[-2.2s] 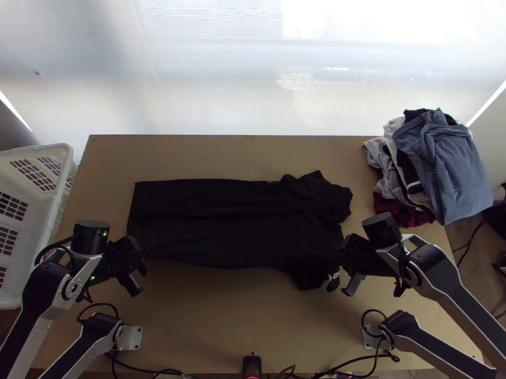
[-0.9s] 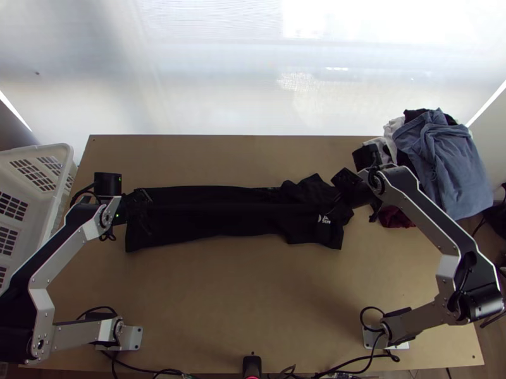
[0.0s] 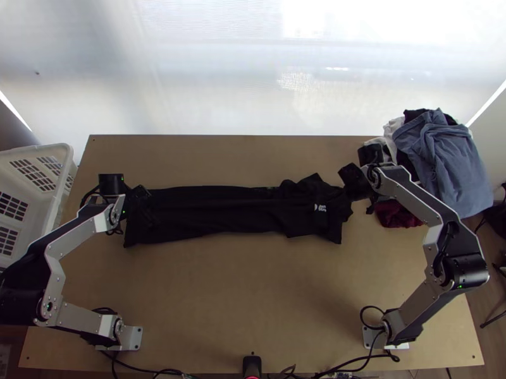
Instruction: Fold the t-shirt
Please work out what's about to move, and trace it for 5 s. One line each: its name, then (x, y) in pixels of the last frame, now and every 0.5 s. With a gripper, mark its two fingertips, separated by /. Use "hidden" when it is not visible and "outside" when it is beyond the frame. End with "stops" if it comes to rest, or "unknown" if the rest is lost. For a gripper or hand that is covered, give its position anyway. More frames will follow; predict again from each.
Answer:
black t-shirt with white logo: (240, 211) (229, 211) stops
robot's left gripper: (133, 194)/(149, 212) (112, 178)/(132, 197) (109, 178)/(131, 196) (104, 196)/(123, 213) (100, 198)/(119, 214) (108, 181)/(129, 194) (97, 175)/(119, 196) (134, 220)/(146, 246) (145, 232)/(150, 256) (143, 221)/(150, 244) (142, 221)/(147, 238)
robot's right gripper: (329, 202)/(342, 194) (340, 193)/(356, 184) (318, 198)/(333, 186) (305, 206)/(319, 194) (297, 212)/(310, 201) (298, 215)/(304, 210) stops

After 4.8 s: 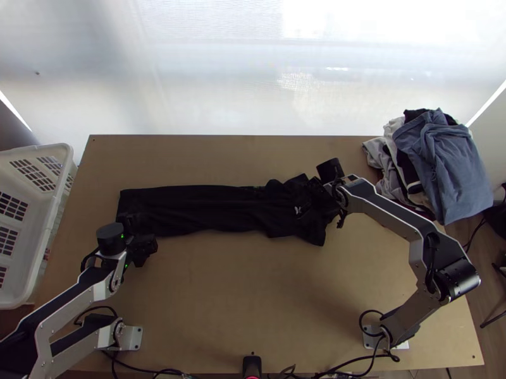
black t-shirt with white logo: (227, 210) (228, 209) (231, 208) (241, 208) (259, 207) (273, 207) (280, 207) (283, 208) (286, 209) (294, 210) (298, 211)
robot's left gripper: (142, 218)/(148, 241) (145, 226)/(146, 232) (145, 217)/(145, 217) (165, 208)/(165, 208) (205, 195)/(205, 195) (249, 186)/(249, 186) (279, 189)/(279, 189) (294, 194)/(294, 194) (318, 200)/(318, 200) (342, 197)/(333, 217) (348, 197)/(341, 219)
robot's right gripper: (300, 213)/(306, 208) (300, 213)/(306, 208) (300, 214)/(305, 210) (295, 219)/(299, 216) (298, 218)/(302, 215) (302, 217)/(306, 214) (306, 213)/(312, 209) (318, 210)/(332, 202) (340, 206)/(356, 200) (360, 206)/(376, 202) (362, 207)/(378, 202)

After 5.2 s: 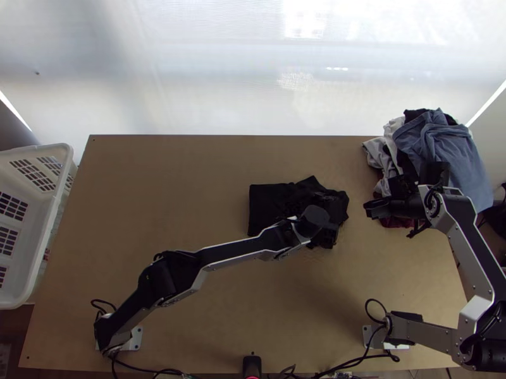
robot's left gripper: (335, 197)/(330, 221) (295, 195)/(297, 222) (267, 184)/(276, 210) (254, 190)/(262, 205) (265, 201)/(265, 201) (271, 214)/(271, 214) (271, 216)/(271, 216) (270, 215)/(270, 215) (269, 213)/(269, 213) (265, 212)/(265, 212) (263, 213)/(263, 213)
robot's right gripper: (361, 206)/(377, 201) (358, 206)/(374, 201) (326, 204)/(341, 196) (290, 219)/(297, 212) (282, 221)/(282, 221) (291, 221)/(291, 221) (334, 212)/(334, 212) (368, 206)/(368, 206) (309, 214)/(309, 214) (290, 219)/(290, 219) (314, 207)/(314, 207)

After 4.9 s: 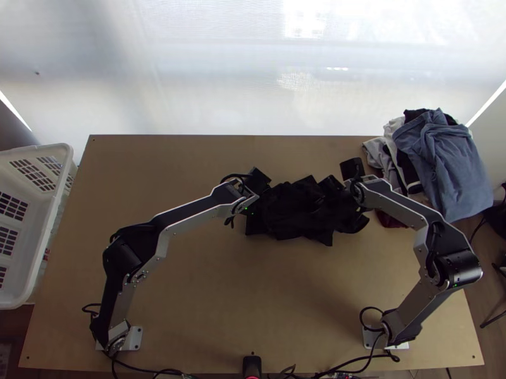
black t-shirt with white logo: (303, 210) (305, 210) (306, 210) (306, 210) (306, 210) (306, 210) (306, 210) (306, 210) (308, 216) (310, 222) (312, 228)
robot's left gripper: (263, 213)/(263, 213) (262, 215)/(262, 215) (263, 213)/(263, 213) (250, 187)/(262, 203) (216, 164)/(235, 183) (175, 157)/(199, 173) (171, 169)/(194, 184) (169, 172)/(191, 188) (166, 171)/(188, 187) (166, 171)/(188, 187) (177, 174)/(198, 192)
robot's right gripper: (307, 210)/(307, 210) (344, 199)/(344, 199) (362, 190)/(362, 190) (340, 201)/(347, 198) (292, 222)/(312, 209) (255, 220)/(277, 204) (241, 230)/(262, 213) (245, 231)/(264, 215) (259, 226)/(262, 222) (270, 257)/(271, 255) (296, 299)/(299, 283)

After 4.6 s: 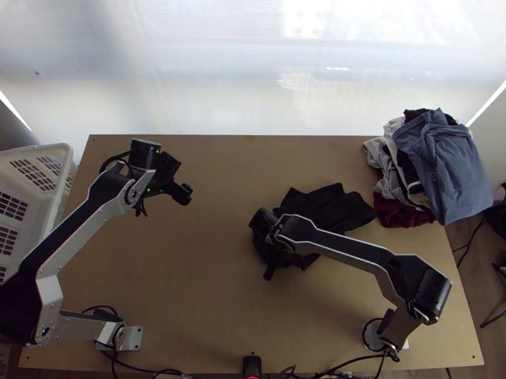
black t-shirt with white logo: (311, 223) (312, 229) (313, 235) (313, 238) (313, 238) (318, 232) (330, 220) (334, 211) (340, 200) (351, 191) (353, 205)
robot's left gripper: (168, 171)/(189, 188) (179, 174)/(200, 193) (184, 178)/(204, 198) (185, 178)/(205, 198) (185, 178)/(205, 198) (181, 175)/(202, 195) (177, 173)/(197, 193) (170, 171)/(192, 190) (166, 169)/(189, 188) (161, 166)/(184, 185) (159, 166)/(183, 185)
robot's right gripper: (275, 266)/(276, 264) (297, 305)/(302, 281) (287, 315)/(295, 285) (280, 307)/(286, 276) (282, 296)/(288, 268) (293, 274)/(300, 251) (314, 250)/(316, 247) (315, 226)/(318, 222) (337, 191)/(340, 188) (364, 176)/(368, 172) (378, 190)/(382, 186)

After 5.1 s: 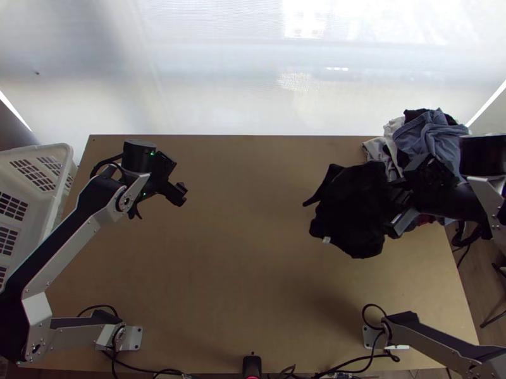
black t-shirt with white logo: (352, 208) (333, 193) (348, 133) (412, 100) (458, 115) (462, 159) hidden hidden hidden hidden hidden
blue shirt: (447, 164) (447, 164) (447, 164) (451, 167) (464, 175) (484, 186) hidden hidden hidden hidden hidden
dark garment with white trim: (428, 156) (428, 156) (428, 156) (430, 156) (441, 159) hidden hidden hidden hidden hidden hidden
white garment: (411, 156) (411, 156) (411, 156) (412, 156) (419, 156) (429, 156) (447, 159) hidden hidden hidden hidden
plain black garment: (411, 174) (411, 174) (411, 174) (412, 174) (415, 174) (421, 173) (434, 170) hidden hidden hidden hidden
robot's left gripper: (158, 166)/(182, 185) (157, 170)/(180, 189) (155, 171)/(178, 190) (157, 173)/(179, 193) (158, 176)/(179, 197) (153, 182)/(173, 203) (147, 185)/(167, 206) (143, 188)/(165, 208) (132, 188)/(158, 206) (104, 218)/(138, 227) (110, 225)/(142, 234)
robot's right gripper: (372, 193)/(376, 189) (346, 172)/(349, 168) (345, 107)/(349, 104) (441, 74)/(446, 74) (505, 107)/outside (449, 196)/(453, 198) (410, 210)/(436, 221) (407, 207)/(436, 215) (400, 209)/(434, 211) (383, 210)/(421, 204) (359, 225)/(393, 215)

